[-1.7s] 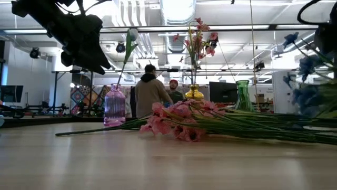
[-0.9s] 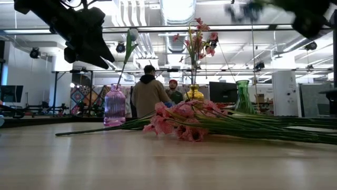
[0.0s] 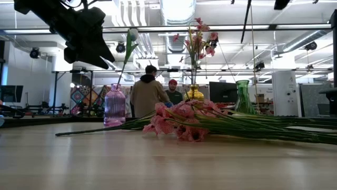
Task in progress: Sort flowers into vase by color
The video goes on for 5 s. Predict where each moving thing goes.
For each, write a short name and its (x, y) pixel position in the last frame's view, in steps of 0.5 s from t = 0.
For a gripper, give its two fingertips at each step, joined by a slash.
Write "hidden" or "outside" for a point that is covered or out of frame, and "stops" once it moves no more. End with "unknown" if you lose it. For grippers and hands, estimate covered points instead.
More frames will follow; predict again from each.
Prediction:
blue flower bunch: (248, 7) (249, 9) (251, 11) (247, 17) (242, 25) (239, 33) (240, 51) (238, 59) stops
robot's left gripper: (108, 67)/(113, 61) (106, 68)/(111, 62) (96, 66)/(100, 59) (87, 60)/(91, 52) (86, 58)/(90, 50) (87, 59)/(91, 51) (87, 59)/(91, 51) (88, 60)/(92, 53) (82, 63)/(86, 55) (106, 63)/(106, 54) (110, 81)/(109, 76)
robot's right gripper: outside outside (249, 1)/(250, 1) (245, 21)/(246, 21) (239, 33)/(239, 33) (235, 39)/(237, 40) (234, 43)/(240, 45) (240, 48)/(250, 52) (246, 56)/(254, 64) (259, 71)/(265, 80) (282, 69)/(285, 87)

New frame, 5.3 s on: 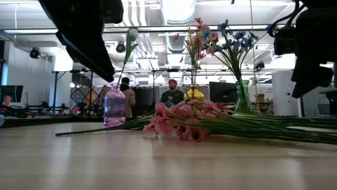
white tulip: hidden hidden hidden hidden (275, 115) (263, 76) (251, 37) (231, 24) (220, 20) (218, 18) (204, 15)
robot's left gripper: (110, 80)/(111, 74) (79, 82)/(74, 76) (95, 72)/(91, 68) (98, 71)/(96, 67) (98, 71)/(97, 67) (117, 55)/(117, 48) outside outside outside outside outside
robot's right gripper: (295, 79)/(296, 93) (301, 113)/(302, 113) (282, 121)/(282, 118) (284, 129)/(284, 129) (282, 117)/(282, 117) (268, 62)/(268, 63) outside outside outside outside outside

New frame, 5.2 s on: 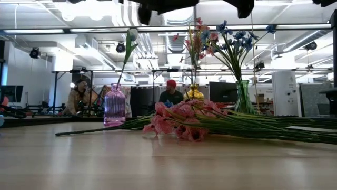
white tulip: (195, 14) (138, 12) (110, 23) (115, 27) (117, 30) (118, 34) (119, 37) (118, 39) (117, 61) stops
robot's left gripper: (195, 1)/(195, 1) (137, 6)/(137, 6) (112, 17)/(112, 17) (116, 21)/(116, 21) (118, 26)/(118, 26) (120, 30)/(120, 30) (120, 31)/(120, 31) (119, 35)/(119, 34) (118, 38)/(124, 35) (106, 44)/(113, 40) (82, 60)/(89, 56)
robot's right gripper: outside outside outside outside outside outside outside outside outside outside (208, 4)/(210, 14)

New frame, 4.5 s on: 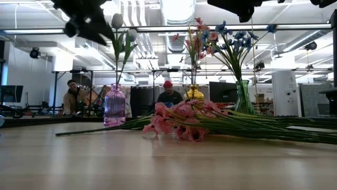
pink flower bunch: (247, 119) (247, 119) (247, 119) (247, 119) (247, 119) (247, 119) (255, 115) (256, 73) (250, 26) (254, 8) (230, 6)
pink flower bunch: (237, 128) (237, 128) (237, 128) (237, 128) (237, 128) (237, 128) (241, 127) (243, 120) (241, 122) (240, 127) (240, 127)
robot's left gripper: (106, 44)/(113, 40) (82, 60)/(89, 56) (78, 66)/(84, 62) (80, 78)/(83, 76) (83, 90)/(85, 90) (85, 90)/(87, 91) (90, 87)/(93, 88) (92, 86)/(95, 87) (91, 86)/(93, 87) (129, 53)/(128, 47) (155, 19)/(155, 9)
robot's right gripper: outside (208, 4)/(210, 14) (221, 44)/(223, 51) (249, 63)/(248, 75) (291, 100)/(288, 111) (287, 128)/(282, 130) (283, 131)/(283, 131) (279, 65)/(279, 65) (265, 19)/(265, 20) outside outside

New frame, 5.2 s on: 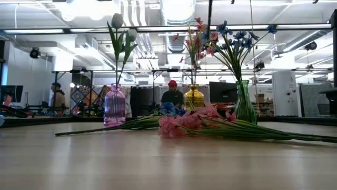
pink flower bunch: (210, 6) (192, 5) (190, 5) (182, 6) (179, 7) (175, 7) (179, 12) (183, 16) (187, 21) (187, 26) (186, 32)
robot's left gripper: outside outside outside outside outside outside (154, 8)/outside (140, 24)/(144, 21) (135, 31)/(139, 28) stops
robot's right gripper: outside outside outside outside outside outside outside outside (181, 10)/(181, 10) (181, 13)/(181, 13) (179, 22)/(179, 22)

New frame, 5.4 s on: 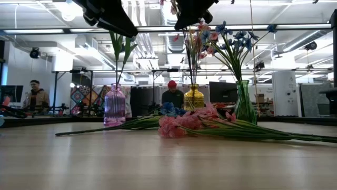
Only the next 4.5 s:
pink flower bunch: (186, 36) (184, 42) (181, 47) (181, 47) (182, 49) stops
robot's left gripper: (131, 35)/(136, 34) (131, 36)/(135, 34) (130, 37)/(134, 36) (128, 39)/(132, 38) (128, 39)/(132, 38) (128, 39)/(132, 38) (126, 41)/(130, 40) (126, 42)/(130, 41) (120, 50)/(121, 43) (116, 60)/(116, 53)
robot's right gripper: (178, 28)/(178, 28) (175, 36)/(175, 36) (173, 42)/(173, 42) (173, 42)/(173, 42) (175, 45)/(175, 45) (176, 47)/(180, 47) (181, 43)/(188, 44) (189, 25)/(196, 28) outside/(206, 0) outside

